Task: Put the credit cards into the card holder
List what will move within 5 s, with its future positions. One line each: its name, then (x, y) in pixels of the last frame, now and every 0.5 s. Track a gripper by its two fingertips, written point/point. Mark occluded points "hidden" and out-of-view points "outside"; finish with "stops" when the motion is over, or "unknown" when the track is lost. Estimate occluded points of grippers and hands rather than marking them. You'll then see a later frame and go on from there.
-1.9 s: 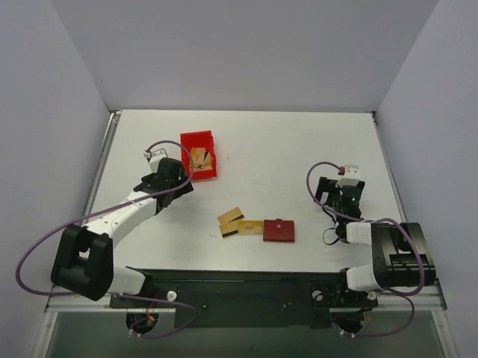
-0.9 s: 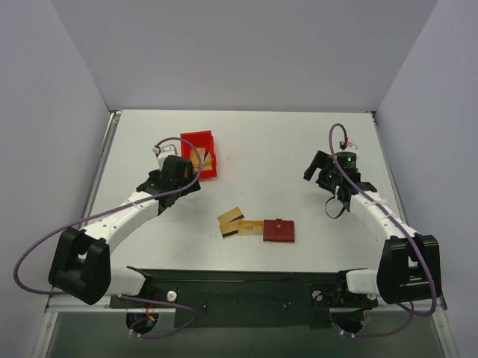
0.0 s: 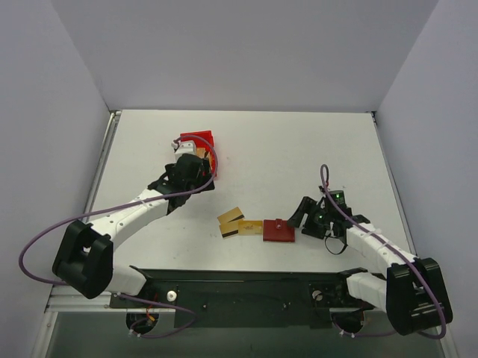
dark red card holder: (279, 230) (276, 230) (273, 230) (280, 216) (284, 197) (278, 195) (276, 197) (276, 197) (272, 199) (267, 202) (267, 196)
robot's left gripper: (187, 183)/(209, 180) (190, 181)/(212, 178) (191, 182)/(213, 179) (188, 176)/(211, 172) (194, 164)/(216, 160) (179, 163)/(202, 156) (176, 160)/(197, 152) (186, 158)/(206, 152) (191, 156)/(209, 152) stops
robot's right gripper: (287, 223)/(302, 230) (287, 224)/(294, 228) (287, 228)/(288, 228) (291, 213)/(293, 214) (294, 187)/(295, 188) (286, 192)/(291, 198) (282, 194)/(296, 200) (277, 188)/(292, 190) (271, 194)/(282, 195) (274, 199)/(276, 200) (276, 192)/(278, 192)

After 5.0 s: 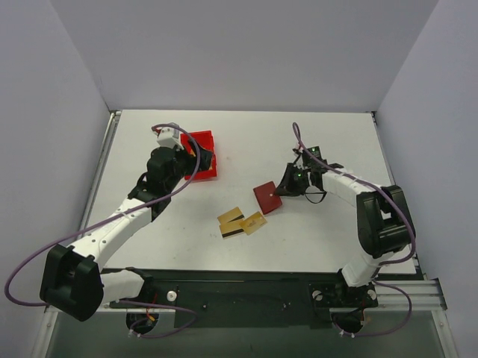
dark red card holder: (267, 198) (264, 175) (251, 149) (237, 152) (235, 154) (233, 160) (238, 163) (242, 169) (245, 172) (259, 176) (272, 183)
robot's left gripper: (194, 155)/(211, 152) (205, 153)/(221, 151) (222, 153)/(237, 154) (230, 153)/(241, 155) (237, 154)/(237, 155) (234, 161)/(234, 161) (239, 163)/(240, 163) (244, 169)/(244, 170) (246, 173)/(247, 173) (245, 166)/(253, 167) (237, 163)/(254, 163)
robot's right gripper: (276, 193)/(278, 193) (274, 172)/(275, 174) (260, 145)/(260, 146) (248, 150)/(248, 151) (247, 152)/(247, 154) (251, 158)/(259, 160) (245, 173)/(258, 171) (254, 171)/(263, 170) (258, 171)/(261, 170) (268, 168)/(270, 168) (275, 174)/(276, 175)

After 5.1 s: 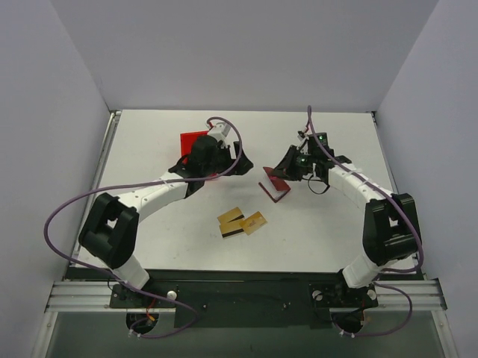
dark red card holder: (274, 184) (256, 178) (268, 185) (274, 188) stops
robot's left gripper: (235, 164)/(252, 164) (227, 165)/(243, 164) (223, 169)/(240, 167) (204, 180)/(224, 177) (167, 178)/(186, 169) (160, 184)/(180, 172) (163, 188)/(183, 179) (189, 196)/(210, 193) (190, 195)/(210, 194) (188, 195)/(209, 194) (189, 199)/(209, 197)
robot's right gripper: (270, 174)/(272, 174) (268, 168)/(268, 170) (273, 176)/(279, 183) (255, 181)/(269, 184) (265, 171)/(289, 174) (268, 179)/(293, 179) (263, 187)/(283, 186) (257, 203)/(271, 201) (251, 211)/(264, 209) (251, 210)/(263, 209) (253, 218)/(265, 216)

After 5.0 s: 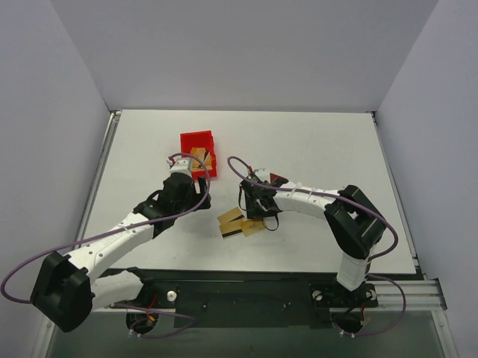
gold credit card: (253, 226) (249, 232) (241, 237) (235, 242) (234, 242) (229, 245) (214, 252) (210, 254) (210, 254) (209, 254) (205, 257)
robot's left gripper: (189, 199)/(209, 197) (189, 202)/(209, 200) (192, 208)/(212, 206) (193, 212)/(212, 210) (194, 215)/(212, 213) (192, 218)/(209, 215) (189, 221)/(206, 216) (182, 227)/(198, 220) (175, 227)/(191, 219) (172, 227)/(187, 218) (171, 227)/(186, 218)
robot's right gripper: (253, 217)/(265, 215) (251, 224)/(262, 222) (242, 235)/(252, 232) (235, 249)/(244, 244) (240, 242)/(246, 240) (232, 241)/(236, 239) (219, 252)/(222, 250) (216, 257)/(219, 255) (219, 249)/(222, 247) (213, 246)/(215, 245) (208, 250)/(211, 249)

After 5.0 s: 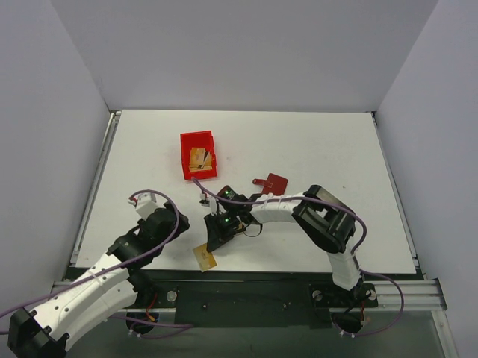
robot's left gripper: (171, 227)/(186, 218) (173, 228)/(188, 220) (179, 228)/(194, 221) (189, 230)/(192, 229) (191, 234)/(191, 234) (193, 239)/(193, 239) (194, 242)/(194, 242) (194, 245)/(194, 245) (194, 248)/(194, 248) stops
robot's right gripper: (208, 251)/(211, 250) (207, 259)/(209, 258) (211, 264)/(214, 262) (215, 268)/(225, 266) (210, 275)/(222, 275) (204, 274)/(215, 275) (199, 273)/(210, 275) (198, 273)/(207, 275) (199, 273)/(207, 275) (199, 273)/(207, 275) (204, 271)/(214, 273)

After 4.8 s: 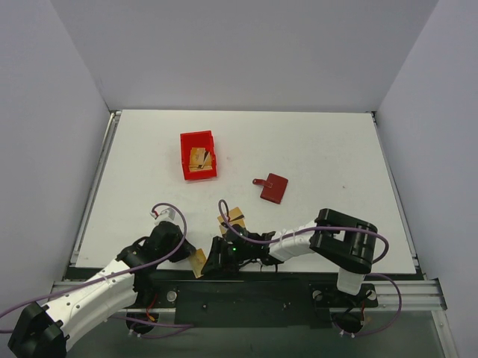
gold credit card: (199, 263) (199, 264) (199, 266) (198, 265) (198, 263) (207, 244) (220, 212) (224, 188) (217, 180) (219, 178) (221, 175)
robot's left gripper: (194, 250)/(194, 250) (195, 250)/(195, 250) (195, 252)/(195, 252) (195, 252)/(195, 252) (195, 252)/(195, 252) (186, 221)/(199, 215) (182, 201)/(196, 194) (198, 187)/(208, 185) (204, 185)/(212, 184) (213, 179)/(213, 179) (217, 179)/(217, 179)
robot's right gripper: (203, 271)/(212, 273) (203, 271)/(214, 273) (200, 272)/(211, 275) (198, 274)/(205, 276) (202, 275)/(204, 276) (212, 252)/(213, 252) (227, 220)/(228, 220) (228, 196)/(229, 196) (225, 192)/(225, 192) (223, 193)/(223, 193) (224, 182)/(225, 183)

